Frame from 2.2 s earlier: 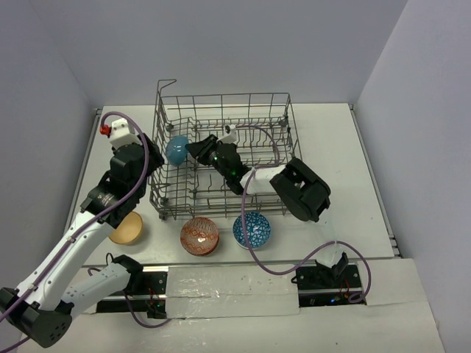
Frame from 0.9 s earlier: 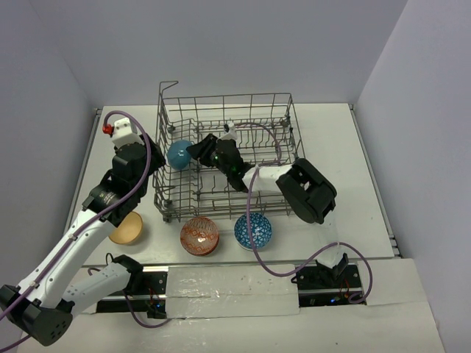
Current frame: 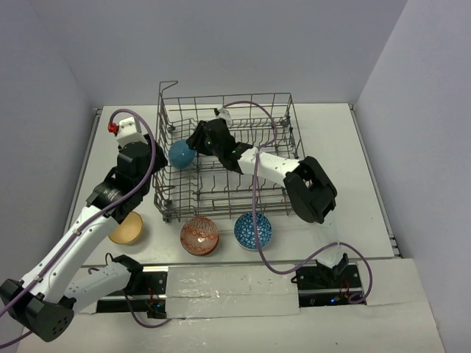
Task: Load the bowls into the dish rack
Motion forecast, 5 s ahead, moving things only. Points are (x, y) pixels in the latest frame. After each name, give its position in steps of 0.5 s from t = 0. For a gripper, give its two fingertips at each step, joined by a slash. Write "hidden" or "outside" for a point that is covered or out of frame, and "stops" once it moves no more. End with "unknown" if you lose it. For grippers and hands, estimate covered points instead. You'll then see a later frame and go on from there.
robot's right gripper: (188, 140)/(197, 143) (191, 138)/(202, 140) (196, 141)/(206, 142) (197, 142)/(207, 143) (199, 145)/(208, 146) (201, 148)/(201, 148) (190, 148)/(190, 148) (188, 158)/(188, 158) (183, 159)/(183, 159) (181, 155)/(181, 155) (182, 151)/(182, 151)

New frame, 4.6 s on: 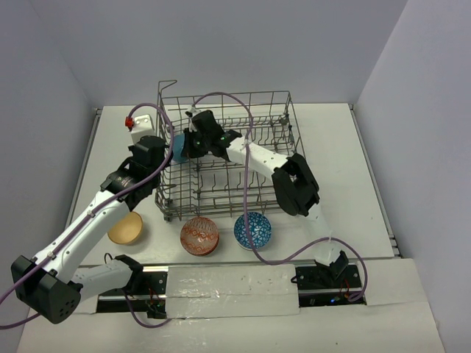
plain teal bowl: (180, 148) (180, 146) (180, 142) (180, 139) (180, 137) stops
robot's left gripper: (154, 153)/(155, 153) (154, 153)/(155, 153) (154, 153)/(155, 153) (154, 153)/(155, 152) (154, 153)/(155, 152) (154, 152)/(155, 152) (154, 152)/(155, 152) (146, 157)/(159, 154) (136, 154)/(151, 149) (112, 159)/(125, 149) (105, 175)/(119, 164)
robot's right gripper: (181, 155)/(181, 155) (182, 150)/(182, 150) (183, 148)/(183, 148) (185, 149)/(185, 149) (186, 146)/(186, 146) (184, 148)/(184, 148) (189, 155)/(189, 155) (187, 146)/(189, 146) (196, 148)/(198, 147) (212, 155)/(216, 153) (222, 160)/(226, 158)

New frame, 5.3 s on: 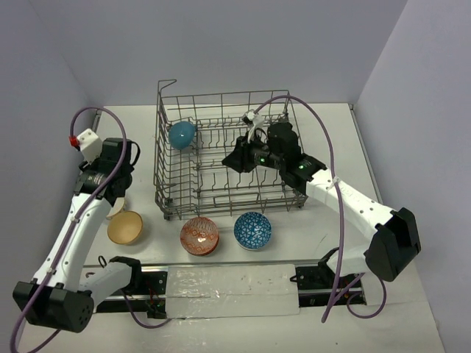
white bowl with dark stripes: (112, 204) (112, 204) (112, 204) (112, 204) (112, 204) (112, 204) (112, 204) (113, 204) (113, 203) (114, 199) (110, 183)
robot's left gripper: (104, 178)/(117, 167) (109, 179)/(122, 169) (110, 187)/(122, 177) (116, 195)/(129, 187) (119, 196)/(130, 188) (120, 196)/(130, 190) (122, 198)/(130, 193) (123, 197)/(128, 194) (125, 196)/(126, 195) (124, 190)/(125, 190) (118, 173)/(119, 172)

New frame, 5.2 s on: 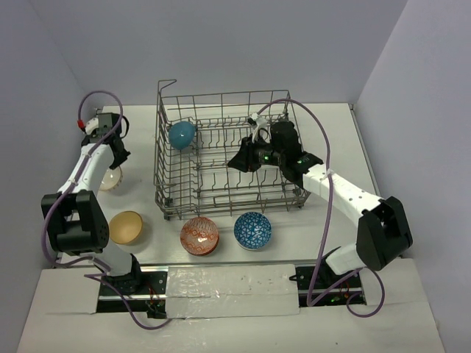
white bowl with dark stripes: (108, 177) (109, 151) (128, 133) (161, 127) (183, 131) (203, 135) (206, 141) (209, 150) stops
robot's left gripper: (116, 165)/(117, 164) (113, 134)/(114, 133) (135, 114)/(135, 114) (177, 111)/(177, 110) (212, 120)/(213, 120) (217, 125)/(217, 125) (220, 132)/(221, 132) (225, 141)/(226, 141) stops
robot's right gripper: (228, 164)/(231, 162) (230, 164)/(233, 162) (223, 171)/(226, 166) (227, 173)/(231, 168) (228, 184)/(233, 177) (215, 188)/(219, 180) (209, 184)/(213, 174) (202, 182)/(206, 169) (203, 179)/(206, 165) (205, 174)/(209, 160) (210, 166)/(210, 166)

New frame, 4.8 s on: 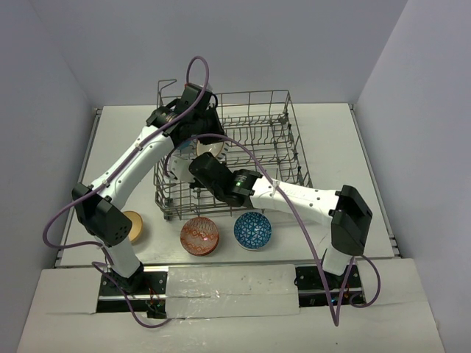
robot's left gripper: (226, 139)/(227, 138) (226, 141)/(226, 141) (227, 140)/(228, 140) (227, 143)/(228, 143) (228, 150)/(228, 150) (227, 150)/(228, 150) (226, 149)/(226, 149) (222, 147)/(222, 147) (223, 145)/(223, 145) (226, 145)/(226, 145) (227, 146)/(228, 146)
robot's right gripper: (209, 169)/(211, 163) (210, 167)/(210, 167) (207, 174)/(211, 163) (203, 178)/(206, 164) (203, 170)/(207, 156) (201, 170)/(205, 157) (200, 171)/(204, 157) (200, 169)/(204, 156) (203, 167)/(207, 156) (208, 164)/(209, 160) (210, 163)/(211, 161)

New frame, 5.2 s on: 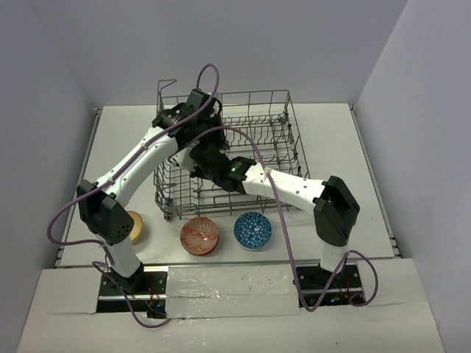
white bowl with dark stripes: (214, 151) (216, 153) (219, 155) (222, 156) (229, 158) (230, 158) (234, 157) (236, 155) (236, 150) (213, 153) (195, 155)
robot's left gripper: (227, 147)/(228, 147) (229, 151)/(229, 151) (231, 154)/(231, 154) (228, 149)/(232, 149) (215, 146)/(220, 145) (206, 145)/(212, 144) (196, 139)/(202, 138) (162, 129)/(168, 126) (140, 137)/(146, 133) (134, 142)/(141, 138) (133, 142)/(139, 137)
robot's right gripper: (210, 164)/(211, 162) (210, 169)/(211, 166) (212, 172)/(212, 170) (212, 175)/(212, 174) (217, 175)/(217, 174) (217, 175)/(218, 174) (219, 174)/(220, 173) (226, 167)/(226, 166) (211, 149)/(212, 148) (194, 159)/(195, 159) (180, 155)/(180, 155)

